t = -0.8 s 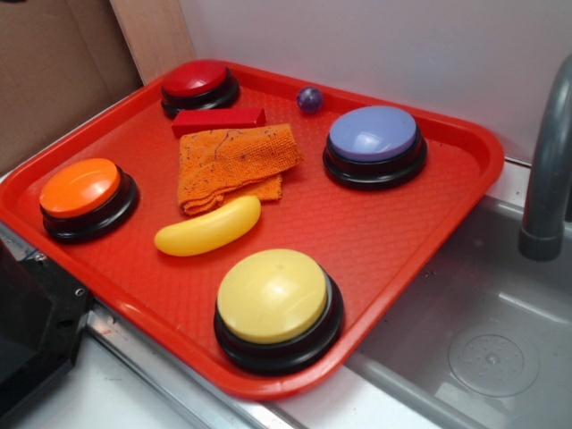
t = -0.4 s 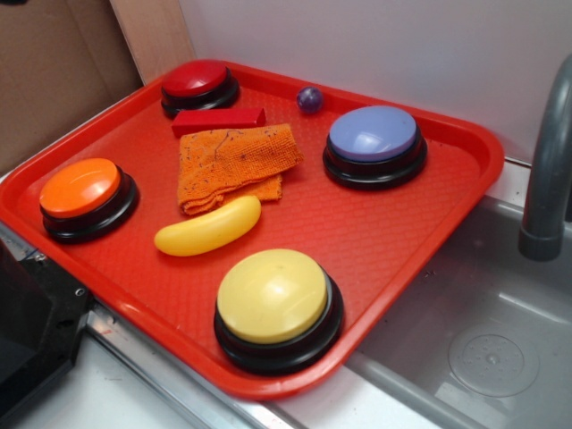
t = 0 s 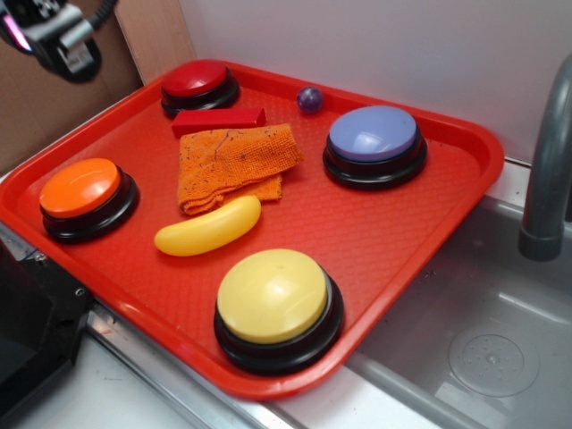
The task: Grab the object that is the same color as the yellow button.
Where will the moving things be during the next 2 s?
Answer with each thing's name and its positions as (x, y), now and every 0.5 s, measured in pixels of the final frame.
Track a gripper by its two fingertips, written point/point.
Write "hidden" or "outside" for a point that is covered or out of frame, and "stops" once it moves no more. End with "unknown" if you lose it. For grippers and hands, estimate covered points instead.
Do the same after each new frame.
yellow toy banana: (210, 229) (210, 229) (210, 229) (205, 227) (188, 208)
robot's right gripper: (41, 57)/(80, 77) (134, 135)/(170, 163) (201, 201)/(240, 238) (209, 222)/(251, 253) (205, 225)/(232, 243)

